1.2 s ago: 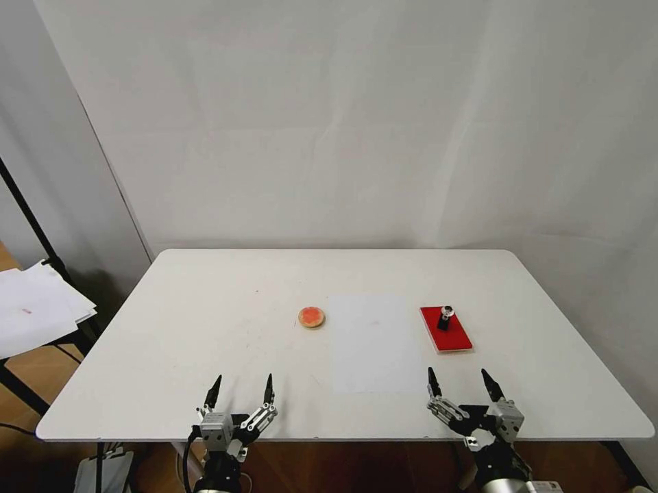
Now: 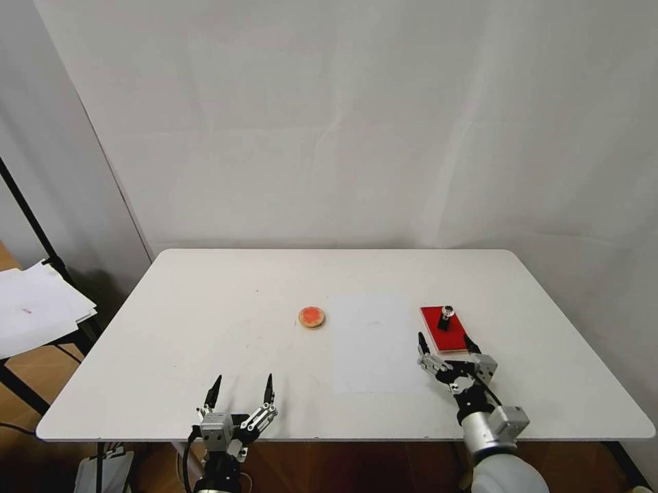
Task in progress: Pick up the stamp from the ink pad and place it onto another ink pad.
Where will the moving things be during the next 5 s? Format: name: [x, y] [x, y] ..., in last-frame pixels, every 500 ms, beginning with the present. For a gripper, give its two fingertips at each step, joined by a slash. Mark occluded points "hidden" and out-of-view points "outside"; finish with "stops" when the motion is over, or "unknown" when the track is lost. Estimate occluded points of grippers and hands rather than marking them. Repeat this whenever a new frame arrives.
black stamp with silver knob: [445, 318] [445, 318] [445, 318] [443, 317] [438, 313] [418, 320] [395, 329] [372, 339] [345, 321] [318, 309] [311, 310]
robot's right gripper: [466, 335]/[422, 331] [464, 309]/[423, 306] [459, 308]/[425, 305] [447, 310]/[435, 309] [441, 307]/[438, 307] [386, 338]/[383, 338] [372, 365]/[368, 365] [369, 351]/[365, 352] [354, 300]/[351, 301] [316, 298]/[313, 298] [314, 304]/[311, 305]

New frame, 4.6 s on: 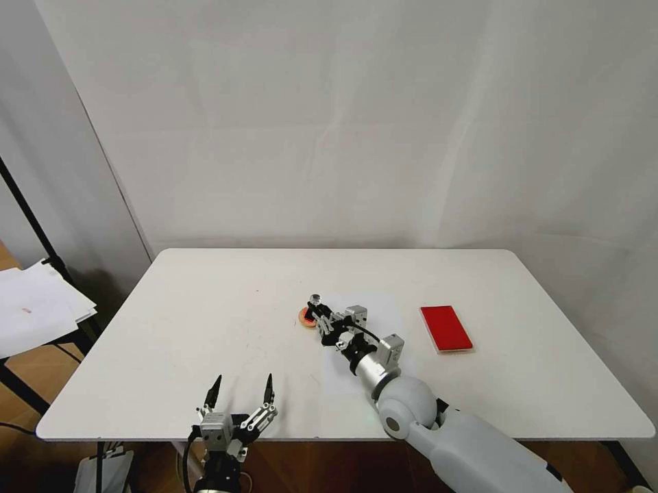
robot's right gripper: [315, 300]/[312, 301] [313, 304]/[310, 304] [309, 294]/[306, 295] [312, 298]/[309, 299] [310, 300]/[307, 300] [316, 300]/[300, 304] [324, 299]/[290, 307] [364, 287]/[326, 294] [478, 347]/[429, 349] [484, 386]/[431, 385] [477, 375]/[425, 374]

